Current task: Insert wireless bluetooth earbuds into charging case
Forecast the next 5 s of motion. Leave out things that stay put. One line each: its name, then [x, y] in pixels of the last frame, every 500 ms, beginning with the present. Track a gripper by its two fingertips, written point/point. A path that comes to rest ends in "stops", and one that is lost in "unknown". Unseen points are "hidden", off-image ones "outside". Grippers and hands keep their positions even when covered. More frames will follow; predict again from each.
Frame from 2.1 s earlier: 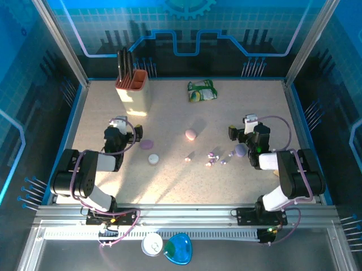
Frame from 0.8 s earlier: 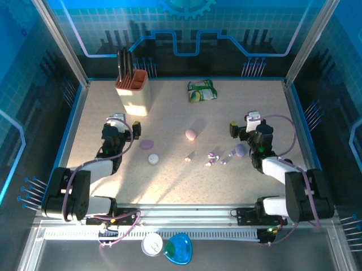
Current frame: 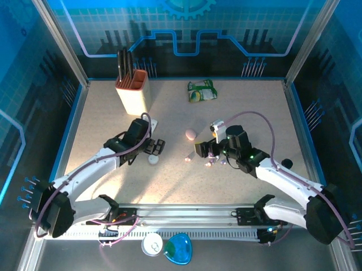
white earbud charging case: [153, 159] [153, 159] [153, 159] [153, 159] hidden [159, 142] [161, 138] [161, 138] [169, 134] [183, 131] [188, 139]
robot's left gripper: [141, 134]/[160, 142] [143, 149]/[161, 151] [146, 156]/[160, 158] [150, 157]/[160, 159] [154, 149]/[163, 148] [157, 143]/[162, 137] [160, 140]/[163, 133] [160, 140]/[162, 132] [156, 140]/[163, 126] [160, 127]/[174, 133] [179, 139]/[183, 153]
robot's right gripper: [197, 142]/[214, 134] [193, 150]/[209, 144] [192, 150]/[208, 145] [192, 150]/[208, 145] [192, 147]/[207, 142] [182, 144]/[195, 136] [163, 143]/[173, 135] [161, 139]/[164, 137] [166, 138]/[168, 136] [192, 128]/[193, 126] [190, 143]/[191, 141]

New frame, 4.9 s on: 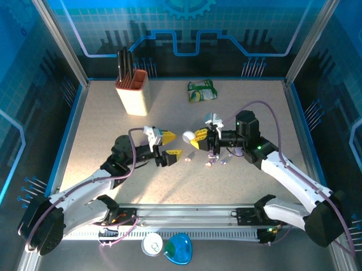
white earbud charging case: [189, 137] [184, 146] stops
robot's left gripper: [176, 136]/[182, 150] [184, 146]/[185, 154] [185, 149]/[185, 152] [185, 149]/[185, 152] [184, 151]/[184, 154] [183, 147]/[184, 150] stops
robot's right gripper: [192, 139]/[193, 136] [187, 150]/[187, 147] [187, 150]/[187, 148] [186, 145]/[188, 132] [199, 122]/[209, 116] [213, 138]/[226, 138] [219, 154]/[226, 155] [217, 156]/[222, 157] stops

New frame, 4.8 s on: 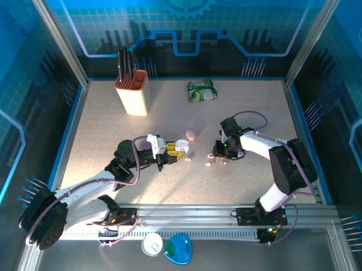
white earbud charging case: [182, 147] [182, 146] [183, 145] [185, 143] [186, 143] [186, 142] stops
white wireless earbud: [217, 159] [217, 159] hidden [200, 140] [193, 141] [189, 142] stops
robot's left gripper: [182, 147]/[183, 150] [182, 147]/[183, 150] [184, 146]/[185, 149] [186, 145]/[187, 147] [186, 144]/[187, 147] stops
robot's right gripper: [216, 154]/[221, 155] [217, 155]/[220, 155] [215, 142]/[218, 142] [203, 133]/[205, 132] [192, 135]/[194, 134] [189, 136]/[191, 134] [187, 137]/[189, 136] [187, 139]/[189, 136] [186, 142]/[189, 139] [185, 140]/[193, 131] [189, 140]/[198, 133]

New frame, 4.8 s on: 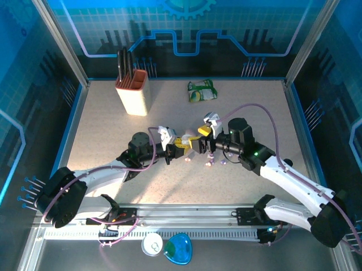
white wireless earbud: [211, 157] [211, 157] [211, 157] hidden hidden hidden hidden hidden [206, 150] hidden hidden
robot's right gripper: [190, 137]/[199, 129] [191, 142]/[200, 135] [193, 141]/[202, 135] [202, 135]/[212, 131] [211, 152]/[220, 153] [208, 159]/[216, 160] [204, 155]/[213, 157] [200, 150]/[209, 151] [198, 144]/[208, 145] [198, 151]/[209, 151] [191, 156]/[202, 155]

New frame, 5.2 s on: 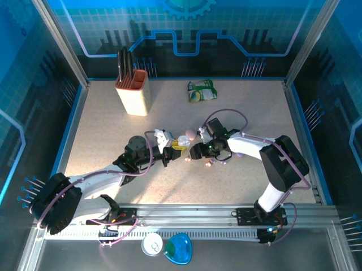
robot's right gripper: [192, 155]/[202, 154] [192, 149]/[203, 147] [192, 156]/[202, 153] [193, 151]/[202, 148] [197, 156]/[203, 154] [198, 155]/[203, 154] [198, 155]/[203, 153] [197, 154]/[203, 152] [197, 154]/[202, 152] [198, 154]/[201, 153] [197, 137]/[199, 136]

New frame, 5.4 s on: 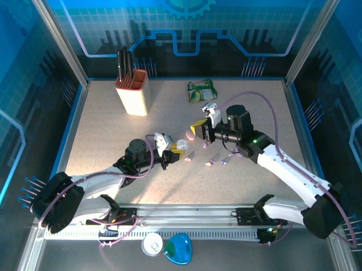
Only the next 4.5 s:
white earbud charging case: [182, 146] [182, 145] [183, 145] [183, 144] [184, 144] [186, 147] [186, 148] [187, 150] [187, 151] hidden
white wireless earbud: [193, 130] [188, 138] [183, 144] [184, 145] [185, 145] [186, 146] hidden hidden hidden hidden
robot's left gripper: [182, 147]/[184, 149] [184, 146]/[185, 148] [184, 146]/[185, 148] [185, 145]/[186, 148] [185, 145]/[186, 148] [186, 146]/[187, 149] [189, 149]/[189, 152] [188, 150]/[189, 153] [188, 152]/[189, 155] [187, 145]/[189, 156]
robot's right gripper: [193, 125]/[195, 124] [183, 135]/[184, 134] [183, 140]/[184, 138] [182, 140]/[184, 139] [181, 144]/[185, 139] [193, 134]/[200, 131] [190, 140]/[193, 138] [188, 140]/[192, 136] [188, 153]/[190, 144] [189, 149]/[190, 145]

